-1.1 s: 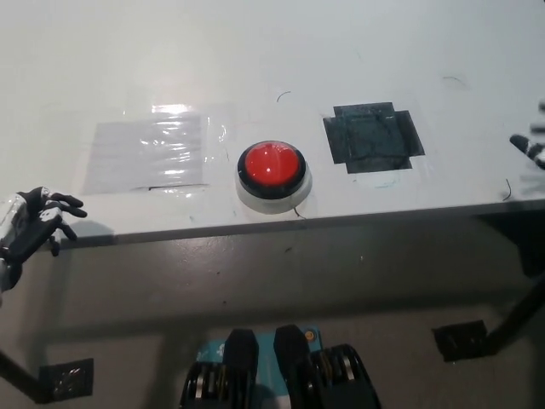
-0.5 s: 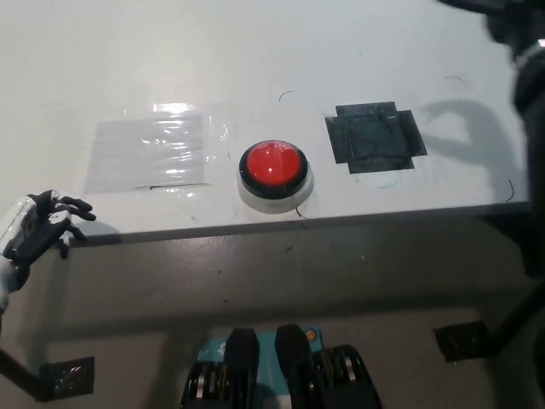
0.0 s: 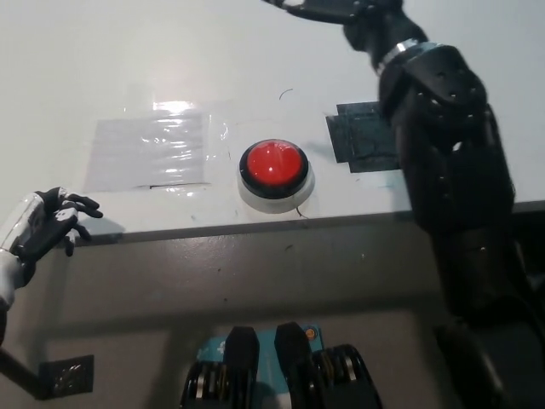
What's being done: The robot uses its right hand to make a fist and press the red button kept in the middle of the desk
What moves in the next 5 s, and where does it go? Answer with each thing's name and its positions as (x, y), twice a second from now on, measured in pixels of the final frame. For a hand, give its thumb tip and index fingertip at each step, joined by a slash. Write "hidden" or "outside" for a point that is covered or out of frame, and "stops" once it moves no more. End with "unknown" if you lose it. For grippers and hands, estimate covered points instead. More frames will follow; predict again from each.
left robot hand: (75, 210)/(102, 216) (76, 209)/(102, 215) (77, 198)/(104, 204) (77, 188)/(104, 195) (78, 185)/(105, 190) (78, 184)/(104, 192) (78, 186)/(104, 195) (77, 194)/(104, 201) (75, 203)/(101, 209) (68, 209)/(96, 213) (61, 208)/(88, 213)
right robot hand: (258, 0)/(281, 0) (206, 43)/(231, 26) (211, 113)/(237, 105) (223, 139)/(248, 131) (233, 154)/(263, 149) (237, 155)/(265, 151) (243, 126)/(266, 119) (276, 67)/(297, 55) (361, 46)/(384, 48) (458, 91)/(481, 108) (515, 157)/(536, 170)

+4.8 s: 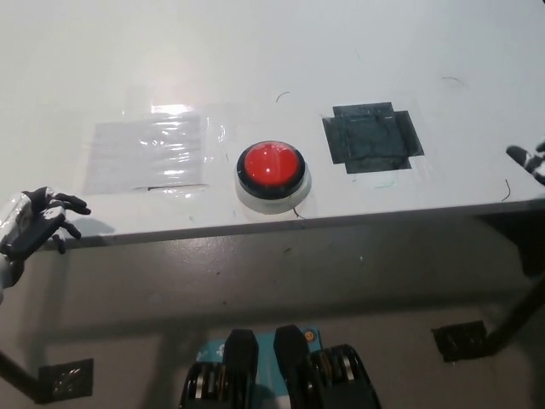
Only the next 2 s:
right robot hand: (508, 150)/(528, 167) (523, 163)/(543, 174) (526, 163)/(543, 174) stops

